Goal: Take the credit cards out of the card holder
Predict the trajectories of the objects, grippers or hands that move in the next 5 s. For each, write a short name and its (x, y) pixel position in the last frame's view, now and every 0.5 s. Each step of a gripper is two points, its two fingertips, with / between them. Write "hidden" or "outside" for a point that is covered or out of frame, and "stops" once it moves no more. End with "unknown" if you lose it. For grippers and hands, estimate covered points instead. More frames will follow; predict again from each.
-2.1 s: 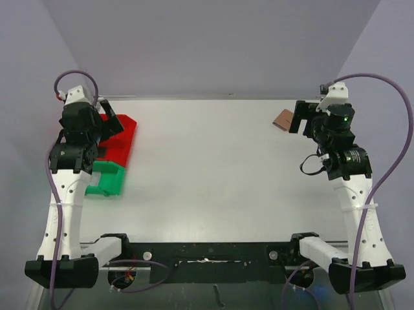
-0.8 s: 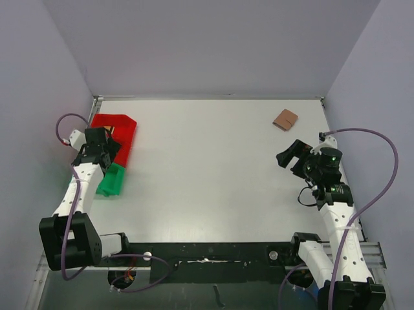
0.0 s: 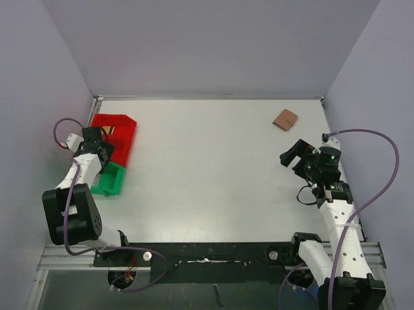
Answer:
joined red and green bins: (105, 154) (110, 152) (130, 152) (160, 153) (188, 153) (203, 154) stops
brown leather card holder: (285, 119) (285, 119) (285, 119) (285, 119) (285, 119) (285, 119) (285, 119) (285, 119) (285, 119) (285, 122) (282, 141)
robot's left gripper: (103, 165)/(109, 153) (109, 163)/(112, 157) (119, 163)/(121, 159) (146, 161)/(150, 158) (177, 159)/(182, 158) (189, 159)/(194, 158) (184, 152)/(200, 149) (148, 147)/(166, 143) (146, 164)/(163, 162) (142, 167)/(160, 165) (141, 168)/(159, 165)
robot's right gripper: (282, 155)/(298, 167) (283, 157)/(300, 170) (284, 160)/(302, 173) (286, 162)/(303, 176) (289, 163)/(308, 177) (292, 164)/(311, 178) (292, 165)/(312, 179) (298, 137)/(316, 151) (298, 112)/(311, 125) (282, 116)/(294, 124) (285, 134)/(292, 139)

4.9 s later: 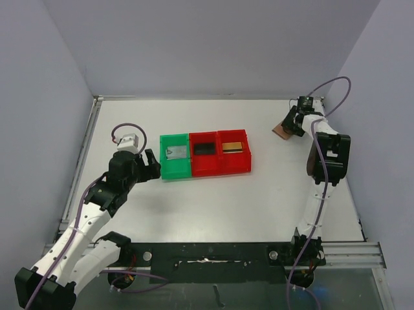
brown leather card holder: (285, 129) (275, 175) (274, 183) (273, 183) (267, 182) (251, 189) (234, 197) (220, 204) stops
robot's left gripper: (142, 168)/(159, 165) (141, 168)/(159, 165) (142, 169)/(160, 166) (143, 171)/(161, 168) (142, 170)/(160, 167) (142, 171)/(160, 168) (151, 175)/(168, 172) (179, 191)/(188, 189) (187, 194)/(196, 192) (185, 190)/(194, 187) (191, 199)/(200, 197)
robot's right gripper: (285, 127)/(292, 132) (275, 174)/(283, 179) (278, 166)/(293, 176) (270, 182)/(282, 187) (264, 179)/(280, 185) (272, 181)/(281, 187) (240, 200)/(247, 201) (224, 198)/(234, 196) (217, 201)/(227, 201) (221, 201)/(227, 202) (223, 201)/(225, 201)

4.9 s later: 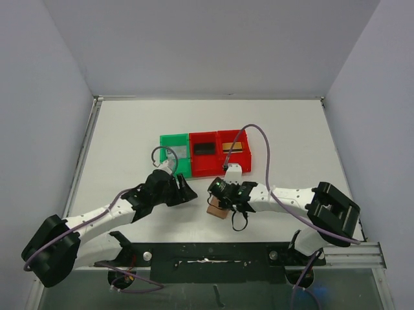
brown leather card holder: (220, 204) (221, 204) (225, 205) (225, 205) (225, 205) (225, 204) (223, 202) (220, 200) (212, 201) (216, 202) (220, 203)
robot's left gripper: (188, 198)/(197, 195) (203, 205)/(212, 204) (214, 204)/(221, 203) (213, 204)/(221, 203) (212, 205)/(219, 205) (209, 204)/(217, 203) (192, 197)/(209, 195) (181, 196)/(197, 192) (179, 196)/(194, 192) (197, 202)/(209, 201) (208, 203)/(217, 202)
robot's right gripper: (222, 201)/(225, 201) (224, 201)/(225, 201) (231, 204)/(234, 205) (240, 210)/(246, 212) (240, 209)/(245, 212) (241, 211)/(241, 211) (238, 204)/(239, 204) (223, 189)/(223, 189) (216, 190)/(217, 190) (246, 203)/(246, 203) (248, 206)/(249, 206)

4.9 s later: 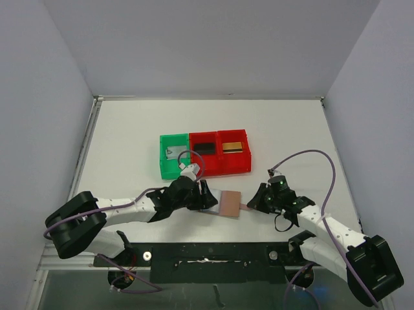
robot's left gripper: (208, 202)/(217, 202) (209, 202)/(219, 202) (216, 204)/(225, 203) (222, 205)/(230, 204) (222, 203)/(230, 203) (205, 197)/(217, 196) (171, 200)/(187, 195) (168, 198)/(184, 193) (167, 198)/(182, 193) (175, 197)/(189, 194) (188, 200)/(202, 198)
robot's right gripper: (248, 205)/(248, 205) (248, 206)/(248, 207) (246, 205)/(248, 206) (247, 195)/(253, 198) (237, 192)/(242, 195) (221, 194)/(233, 197) (211, 192)/(226, 192) (209, 198)/(224, 197) (212, 197)/(223, 197) (215, 195)/(224, 198) (215, 195)/(223, 198)

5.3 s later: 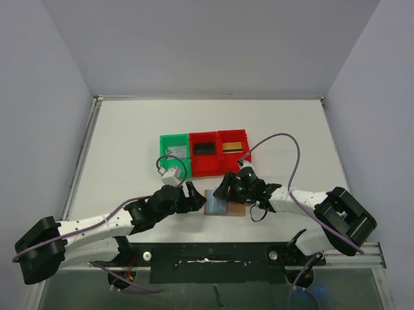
robot's left gripper: (192, 201)/(206, 199) (196, 201)/(209, 200) (194, 201)/(207, 199) (193, 201)/(205, 198) (210, 204)/(221, 203) (224, 208)/(231, 208) (233, 207)/(237, 207) (239, 214)/(243, 214) (236, 205)/(242, 207) (213, 197)/(219, 198) (183, 194)/(189, 192)
robot's right gripper: (215, 195)/(223, 198) (213, 196)/(224, 199) (211, 198)/(223, 199) (216, 197)/(224, 199) (217, 200)/(223, 203) (218, 200)/(224, 204) (221, 191)/(236, 199) (244, 189)/(261, 201) (245, 187)/(258, 195) (235, 190)/(246, 194) (210, 189)/(221, 190)

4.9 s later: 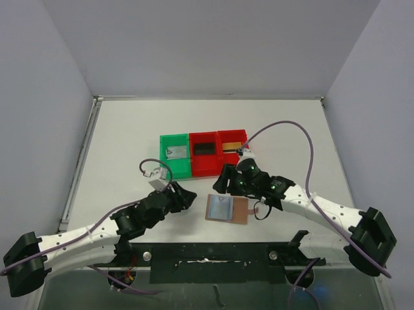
robot's left gripper: (189, 195)/(196, 194) (173, 196)/(180, 194) (176, 200)/(185, 198) (177, 200)/(186, 198) (186, 201)/(194, 199) (208, 206)/(215, 207) (220, 207)/(224, 208) (223, 209)/(227, 209) (227, 206)/(231, 207) (239, 209)/(243, 209) (229, 205)/(234, 206)
robot's right gripper: (214, 187)/(225, 189) (214, 199)/(227, 199) (212, 203)/(228, 203) (215, 203)/(228, 204) (217, 201)/(228, 204) (217, 200)/(227, 204) (218, 200)/(228, 204) (218, 200)/(228, 204) (221, 193)/(236, 199) (239, 184)/(254, 194) (238, 189)/(251, 197)

